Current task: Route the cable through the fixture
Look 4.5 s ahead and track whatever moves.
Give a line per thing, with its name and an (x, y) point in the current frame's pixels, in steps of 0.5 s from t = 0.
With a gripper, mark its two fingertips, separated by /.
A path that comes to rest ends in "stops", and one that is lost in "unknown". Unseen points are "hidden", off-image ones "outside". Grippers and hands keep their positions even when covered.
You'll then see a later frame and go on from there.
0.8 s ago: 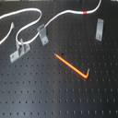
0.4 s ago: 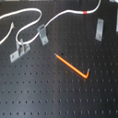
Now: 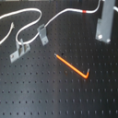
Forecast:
robot gripper: (108, 6)/(111, 8) (104, 13)/(108, 14) (98, 14)/(102, 16) (96, 17)/(99, 18) (95, 17)/(98, 19) (93, 18)/(97, 19) (92, 19)/(95, 20) (91, 20)/(94, 22) (89, 22)/(93, 23) (88, 23)/(92, 24)

